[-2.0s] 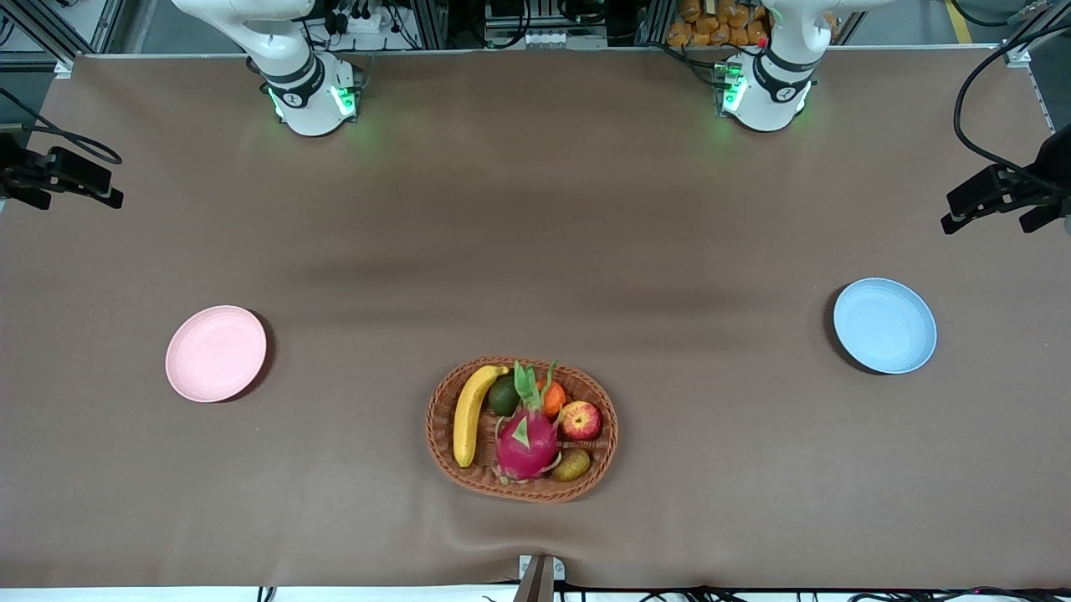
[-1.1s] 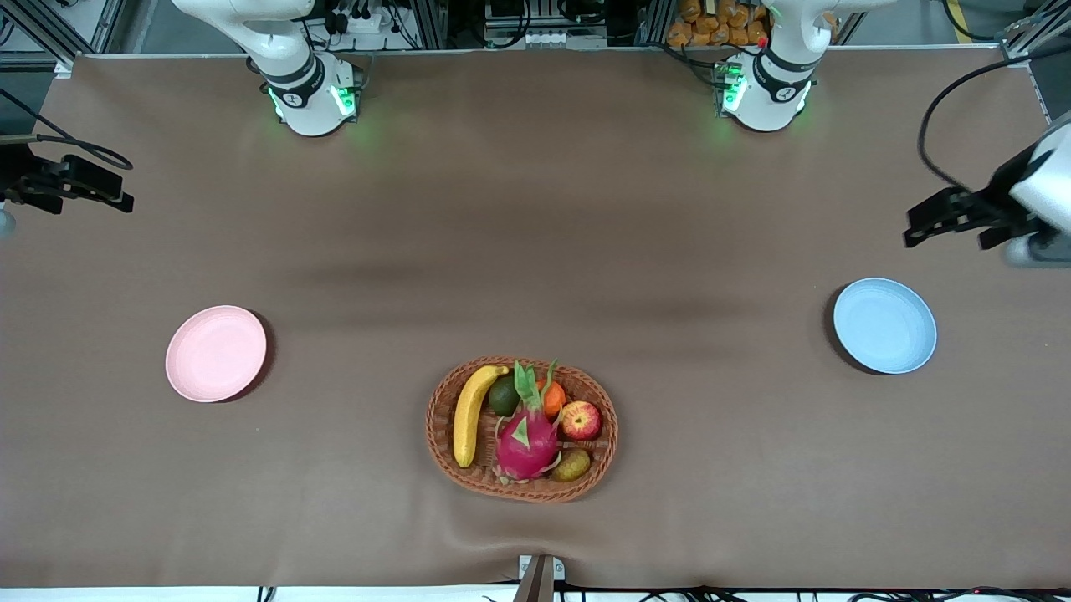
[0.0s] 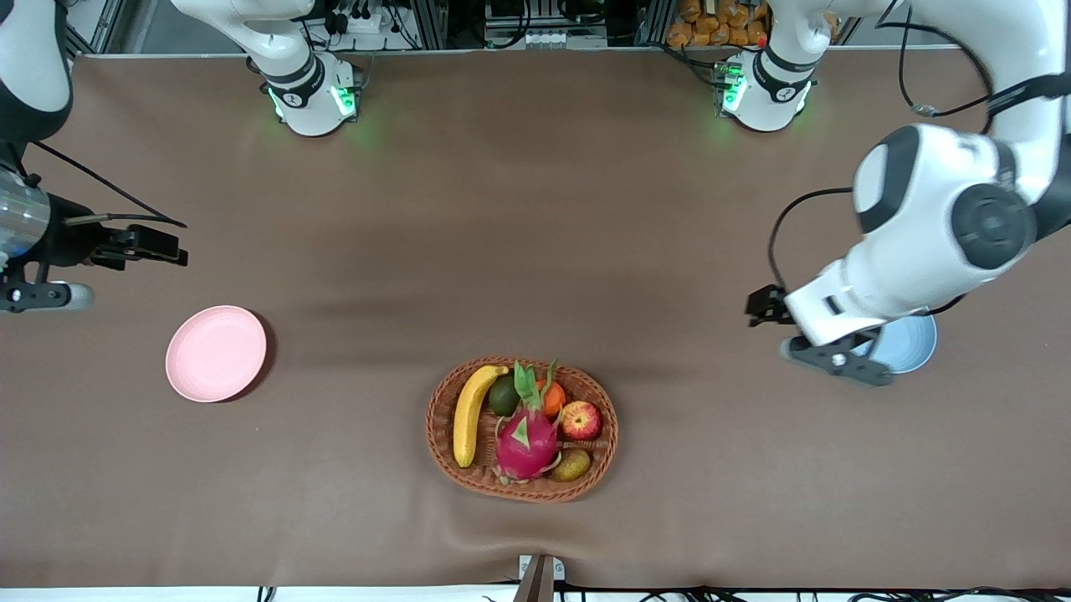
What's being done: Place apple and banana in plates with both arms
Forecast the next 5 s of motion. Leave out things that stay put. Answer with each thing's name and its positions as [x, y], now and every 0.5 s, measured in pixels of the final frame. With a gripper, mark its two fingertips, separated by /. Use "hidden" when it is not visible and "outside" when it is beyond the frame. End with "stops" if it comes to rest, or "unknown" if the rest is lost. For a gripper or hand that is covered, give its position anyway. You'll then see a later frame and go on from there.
robot's left gripper: [753, 322]/[810, 340] [678, 343]/[725, 375] [640, 359]/[677, 399] [607, 381]/[642, 420] [587, 386]/[620, 424] [574, 387]/[606, 425] [568, 394]/[599, 432] [565, 396]/[595, 434] [566, 397]/[595, 435] stops
robot's right gripper: [126, 263]/[183, 259] [127, 264]/[185, 260] [136, 276]/[192, 270] [166, 281]/[218, 273] [212, 289]/[257, 277] [226, 291]/[267, 277] [227, 291]/[267, 277] [228, 291]/[269, 276] [228, 291]/[269, 276] [230, 290]/[270, 274] [240, 287]/[281, 270]

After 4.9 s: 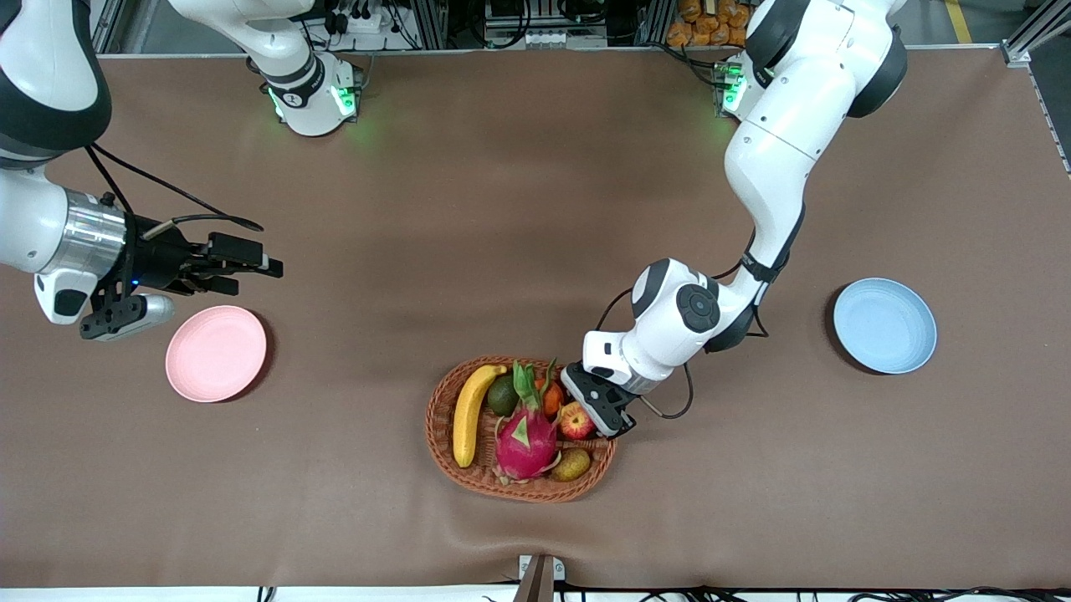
red apple: [577, 420] [580, 418] [630, 399] [748, 369] [831, 341] [906, 314] [910, 307] [900, 304] stops
robot's left gripper: [568, 404]/[590, 432] [572, 402]/[594, 431] [614, 383]/[638, 412] [738, 356]/[770, 380] [852, 319]/[883, 338] [910, 303]/[943, 321] [899, 297]/[930, 315] [888, 300]/[919, 318] [898, 311]/[942, 337] [947, 329]/[997, 361] [915, 328]/[965, 357]
robot's right gripper: [240, 287]/[281, 271] [252, 286]/[295, 267] [271, 293]/[316, 272] [274, 314]/[321, 296] [340, 365]/[388, 359] [420, 375]/[470, 375] [428, 382]/[476, 384] [446, 385]/[493, 390] [474, 382]/[520, 373] stops

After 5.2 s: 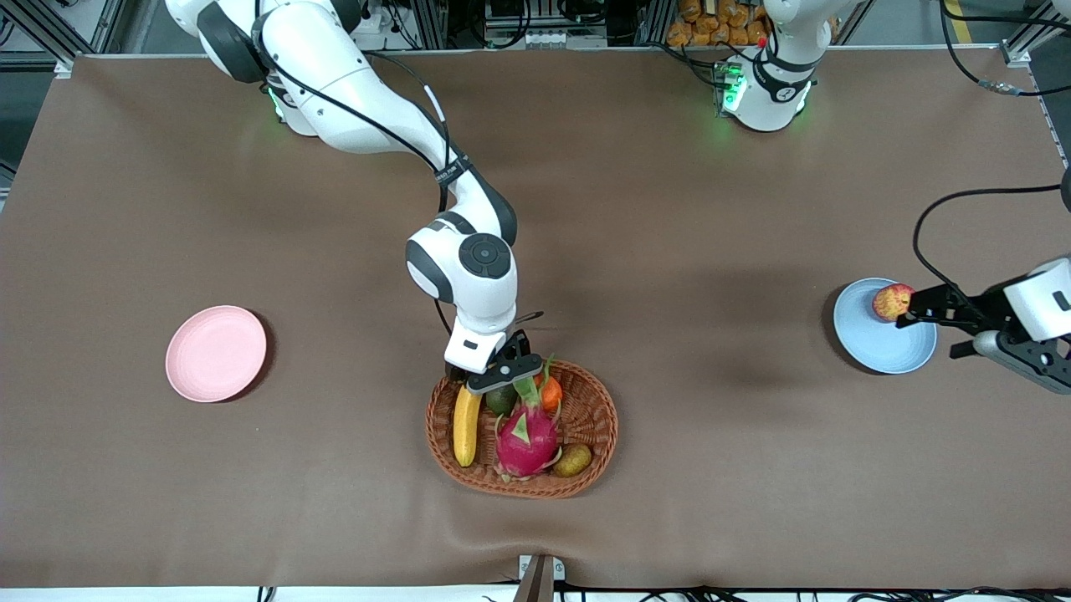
yellow banana: [470, 410] [470, 409] [471, 409] [475, 415] [466, 423] [439, 420] [326, 408] [238, 395] [215, 378] [201, 365] [212, 366]
robot's left gripper: [900, 323]/[951, 349] [873, 280]/[933, 296] [951, 251]/[1023, 259] [972, 193]/[1044, 185] [972, 194]/[1044, 186] [954, 198]/[1026, 195] stops
robot's right gripper: [465, 384]/[509, 369] [461, 382]/[505, 367] [464, 379]/[500, 367] [469, 375]/[486, 370] [453, 378]/[469, 375] [439, 371]/[457, 367] [319, 371]/[339, 371] [211, 340]/[231, 343] [178, 316]/[195, 319] [188, 327]/[205, 329] [171, 322]/[219, 330]

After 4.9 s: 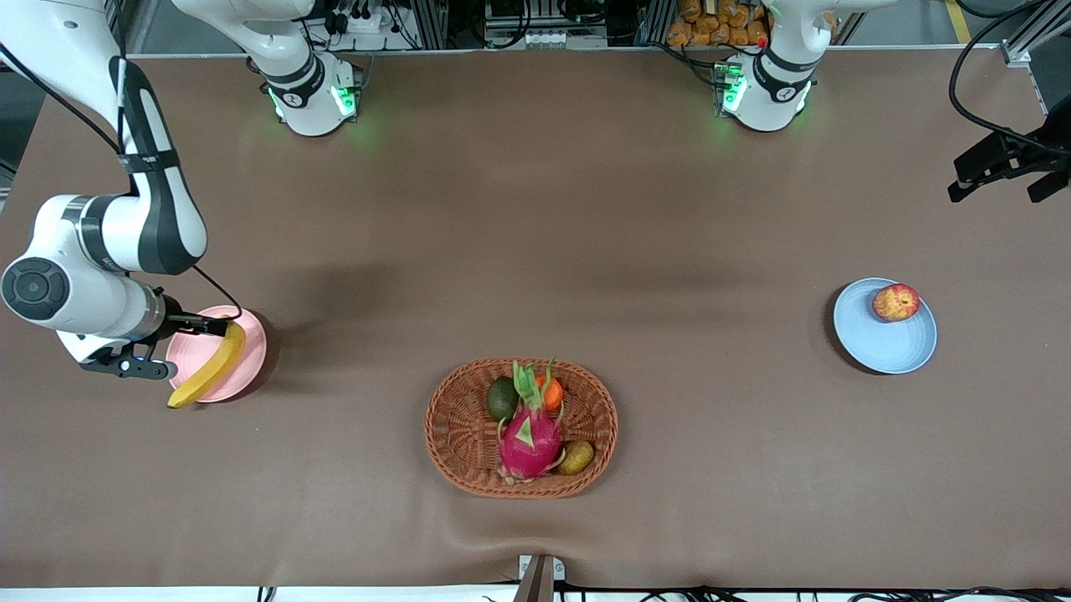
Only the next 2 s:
robot's right gripper: [172, 323]/[217, 330] [177, 312]/[226, 317] [147, 270]/[204, 268] [81, 202]/[146, 197] [76, 188]/[141, 183]

